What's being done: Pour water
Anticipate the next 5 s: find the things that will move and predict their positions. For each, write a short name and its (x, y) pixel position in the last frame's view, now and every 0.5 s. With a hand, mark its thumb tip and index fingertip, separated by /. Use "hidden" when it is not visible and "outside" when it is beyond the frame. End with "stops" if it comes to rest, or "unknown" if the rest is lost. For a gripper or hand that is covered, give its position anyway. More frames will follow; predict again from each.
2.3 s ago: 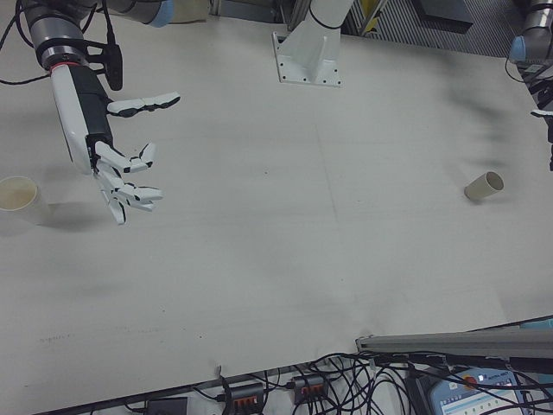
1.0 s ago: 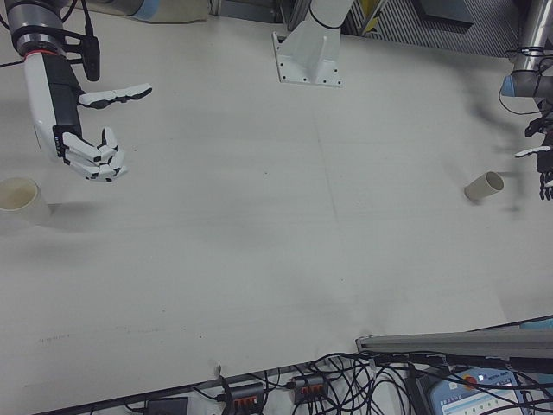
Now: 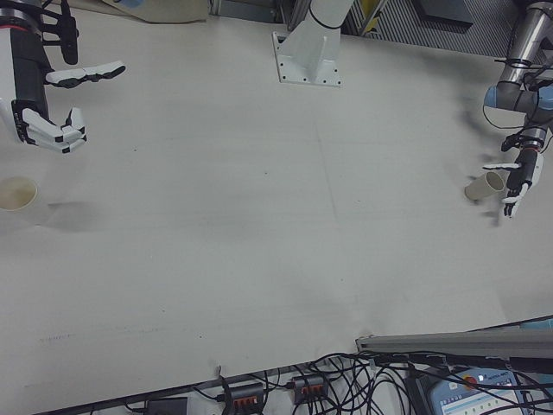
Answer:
left robot hand: (124, 67)/(75, 109) (114, 62)/(61, 103) (103, 58)/(47, 98) (92, 53)/(33, 92) (83, 48)/(18, 84) (76, 37)/(11, 82) (69, 27)/(4, 81) (65, 21)/(0, 80) (63, 21)/(0, 80) (61, 21)/(0, 80) (58, 51)/(7, 109)
right robot hand: (483, 167)/(503, 201) (479, 171)/(499, 198) (474, 175)/(496, 195) (470, 178)/(493, 191) (473, 182)/(494, 186) (473, 180)/(494, 184) (473, 178)/(494, 182) (473, 175)/(494, 181) (472, 174)/(492, 179) (470, 172)/(490, 177) (472, 163)/(494, 174)

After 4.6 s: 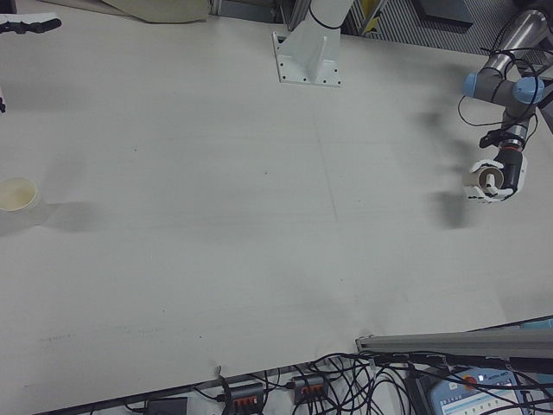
beige cup: (484, 179) (487, 176) (491, 174) (491, 172) (483, 173) (476, 174) (472, 174) stops
left robot hand: (60, 21)/(0, 80) (57, 61)/(9, 118) (53, 101)/(18, 157) (50, 129)/(24, 184) outside outside outside (10, 176)/(0, 225) (29, 179)/(19, 225) (53, 183)/(43, 226) (63, 191)/(51, 224)
right robot hand: (470, 171)/(490, 176) (473, 160)/(495, 174) (476, 149)/(501, 171) (477, 143)/(502, 170) (471, 152)/(495, 172) (465, 160)/(488, 173) (462, 163)/(484, 174) stops

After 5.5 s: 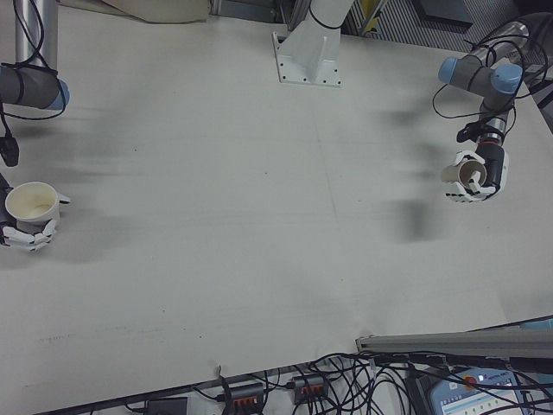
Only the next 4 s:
white paper cup: (34, 206) (79, 196) (282, 103) (352, 115) (310, 153) (167, 177) (24, 200) hidden hidden
beige cup: (465, 175) (437, 178) (404, 179) (393, 165) (405, 158) (441, 170) (477, 182) (485, 188) (492, 192)
left robot hand: (70, 201)/(54, 221) (115, 196)/(100, 218) (273, 95)/(288, 134) (339, 104)/(360, 142) (310, 142)/(324, 175) (181, 168)/(183, 197) (52, 195)/(42, 219) outside outside
right robot hand: (455, 163)/(477, 173) (425, 167)/(449, 177) (390, 165)/(413, 177) (381, 149)/(400, 163) (395, 143)/(412, 158) (433, 158)/(449, 172) (471, 174)/(487, 186) (480, 176)/(491, 195) (486, 177)/(492, 205)

